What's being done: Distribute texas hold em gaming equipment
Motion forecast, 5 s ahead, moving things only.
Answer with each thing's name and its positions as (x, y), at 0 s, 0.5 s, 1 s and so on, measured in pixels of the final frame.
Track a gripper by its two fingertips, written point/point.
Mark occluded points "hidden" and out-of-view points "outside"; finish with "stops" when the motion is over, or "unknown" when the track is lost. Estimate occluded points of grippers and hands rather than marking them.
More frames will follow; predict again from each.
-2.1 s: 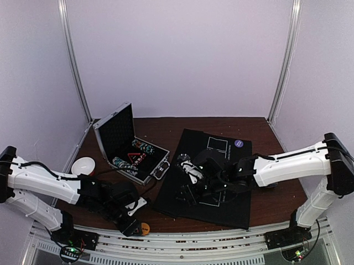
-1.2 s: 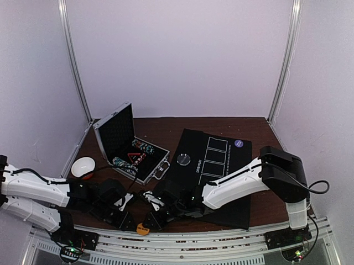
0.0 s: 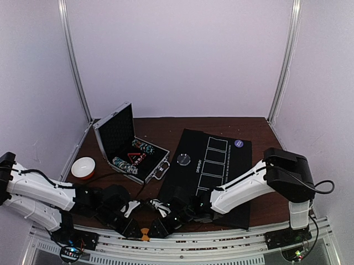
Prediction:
orange big blind button: (145, 234) (144, 234) (143, 235) (141, 235) (144, 233) (145, 233) (144, 234) (145, 235) (146, 232) (147, 225) (162, 205)
left gripper: (139, 238)/(143, 234) (139, 238)/(142, 234) (137, 239)/(140, 235) (136, 239)/(139, 235) (140, 240)/(142, 235) (141, 240)/(143, 236) (140, 240)/(143, 236) (140, 240)/(143, 236) (141, 237)/(144, 233) (143, 230)/(146, 226) (150, 215)/(154, 211)
right gripper: (148, 234)/(153, 238) (147, 233)/(152, 237) (146, 233)/(150, 237) (145, 233)/(148, 237) (146, 228)/(151, 232) (145, 227)/(150, 231) (144, 227)/(148, 231) (144, 229)/(148, 233) (146, 229)/(149, 233) (149, 226)/(152, 230) (162, 204)/(165, 208)

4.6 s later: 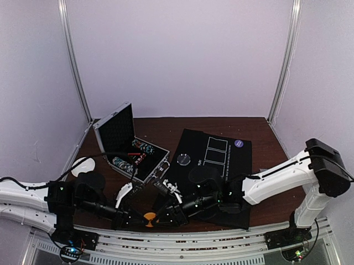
orange big blind button: (150, 219) (166, 201) (200, 183) (236, 202) (237, 204) stops
left gripper: (146, 224)/(149, 220) (152, 213)/(155, 209) (147, 193)/(151, 189) (133, 180)/(137, 175) (133, 178)/(137, 173) (130, 172)/(137, 165) (132, 166)/(142, 158) (132, 169)/(141, 161) (132, 173)/(139, 166) (132, 173)/(139, 167) (132, 174)/(138, 168)
right gripper: (152, 220)/(154, 224) (166, 199)/(168, 203) (199, 179)/(202, 183) (236, 197)/(240, 200) (240, 193)/(247, 197) (236, 164)/(243, 170) (224, 145)/(231, 151) (216, 145)/(223, 150) (213, 148)/(221, 153) stops

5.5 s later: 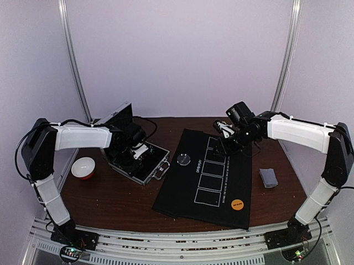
left gripper: (131, 174)/(137, 169) (131, 174)/(137, 170) (130, 173)/(136, 169) (129, 172)/(135, 167) (130, 169)/(137, 164) (151, 149)/(155, 142) (168, 133)/(170, 126) (168, 134)/(171, 126) (169, 135)/(171, 127) (170, 135)/(173, 128) (173, 137)/(176, 130)
right gripper: (213, 152)/(221, 157) (213, 153)/(221, 158) (214, 153)/(222, 158) (214, 153)/(222, 158) (212, 153)/(220, 158) (187, 148)/(198, 154) (165, 144)/(178, 149) (163, 140)/(173, 145) (162, 136)/(169, 141) (163, 136)/(170, 141) (166, 141)/(174, 146)

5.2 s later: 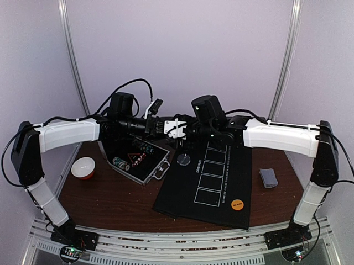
stack of poker chips: hidden hidden hidden (187, 169) (187, 182) (188, 191) (190, 197) (192, 200) (194, 199) (201, 191) (212, 177)
left gripper: (175, 138)/(178, 131) (178, 147)/(181, 140) (182, 158)/(184, 152) (185, 168)/(188, 163) (185, 183)/(189, 178) (185, 191)/(188, 186) (184, 195)/(187, 191) (183, 196)/(187, 191) (183, 193)/(187, 187) (182, 188)/(187, 183) (181, 187)/(187, 182)
right gripper: (168, 142)/(176, 148) (172, 150)/(180, 155) (177, 159)/(185, 164) (182, 168)/(189, 172) (184, 182)/(191, 187) (185, 192)/(192, 196) (187, 198)/(194, 202) (189, 201)/(196, 205) (192, 201)/(198, 204) (197, 193)/(204, 195) (208, 178)/(214, 182)

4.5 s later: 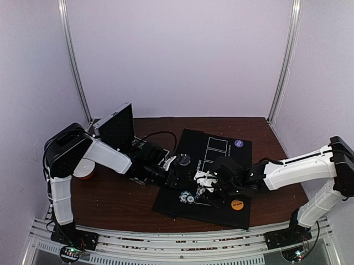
stack of poker chips: (200, 192) (211, 177) (219, 174) (222, 175) (222, 175) (223, 176) (223, 177) (225, 175) (232, 168) hidden hidden
blue and white poker chip: (184, 198) (184, 198) hidden hidden hidden hidden hidden (175, 199) (175, 199) hidden hidden
left gripper: (183, 188)/(187, 183) (181, 187)/(187, 182) (185, 199)/(193, 193) (187, 203)/(196, 196) (180, 201)/(190, 195) (176, 201)/(187, 196) (173, 202)/(186, 196) (175, 201)/(189, 195) (175, 202)/(188, 197) (173, 203)/(186, 198) (171, 204)/(185, 199)
right gripper: (197, 193)/(204, 195) (208, 178)/(214, 182) (215, 177)/(221, 180) (218, 178)/(224, 181) (218, 179)/(224, 182) (219, 179)/(225, 183) (219, 180)/(225, 184) (223, 178)/(229, 183) (233, 170)/(239, 177) (234, 158)/(240, 165) (233, 153)/(240, 159)

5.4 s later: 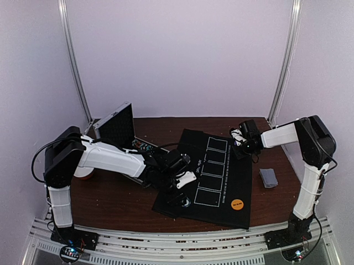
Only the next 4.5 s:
blue and white poker chip: hidden hidden hidden (175, 199) hidden hidden hidden (179, 224) stops
green and white poker chip: (185, 203) (185, 203) (185, 203) (185, 203) hidden hidden hidden (188, 204) (188, 204) (199, 208)
left gripper: (170, 204)/(185, 200) (170, 204)/(184, 200) (157, 189)/(169, 184) (143, 174)/(154, 168) (130, 169)/(140, 164) (126, 168)/(136, 163) stops
right gripper: (233, 153)/(240, 159) (232, 153)/(240, 158) (209, 167)/(218, 172) (185, 181)/(197, 186) (174, 197)/(187, 203) (173, 202)/(186, 207) (173, 203)/(186, 208) (178, 202)/(190, 206) (181, 200)/(191, 204) (192, 204)/(203, 209)

